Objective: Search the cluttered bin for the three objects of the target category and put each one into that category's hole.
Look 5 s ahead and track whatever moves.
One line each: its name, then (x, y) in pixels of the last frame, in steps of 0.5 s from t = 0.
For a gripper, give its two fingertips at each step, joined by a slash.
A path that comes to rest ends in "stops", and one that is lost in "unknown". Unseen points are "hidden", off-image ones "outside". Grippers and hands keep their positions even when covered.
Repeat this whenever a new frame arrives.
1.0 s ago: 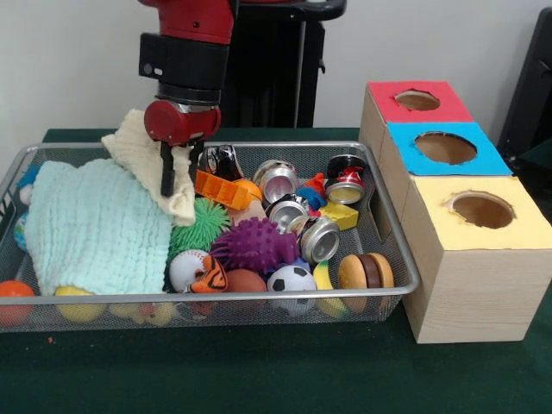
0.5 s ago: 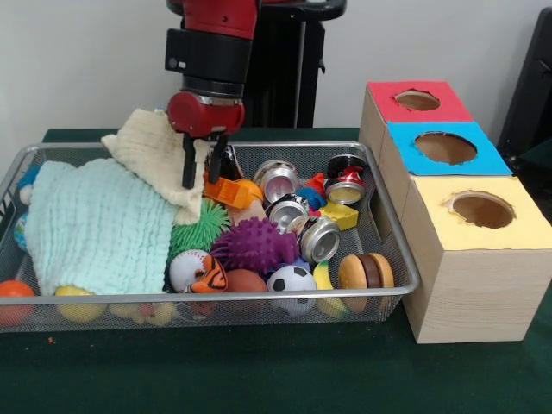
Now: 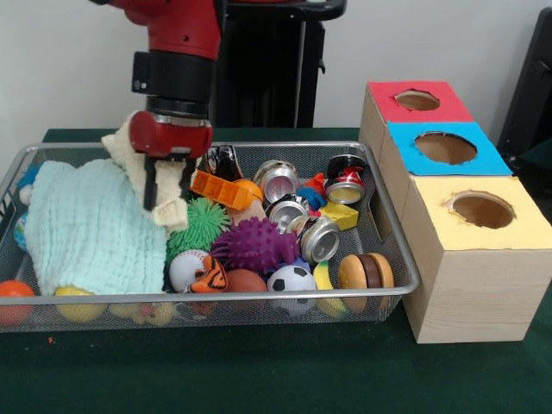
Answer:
cream cloth: (153, 170) (145, 190) (146, 188) (143, 164) (179, 102) (253, 91) (331, 71) (329, 85) (304, 119) (291, 128) (291, 128)
light blue cloth: (96, 229) (79, 230) (78, 227) (81, 226) (119, 175) (188, 148) (268, 123) (266, 131) (251, 149) stops
gripper: (175, 208)/(152, 209) (131, 227)/(111, 228) (112, 247)/(112, 247) (121, 186)/(121, 186) (158, 99)/(158, 99) (241, 77)/(240, 77) (304, 56)/(303, 56) (302, 71)/(296, 71) (299, 79)/(271, 79) (210, 83)/(180, 80) (148, 104)/(116, 101)

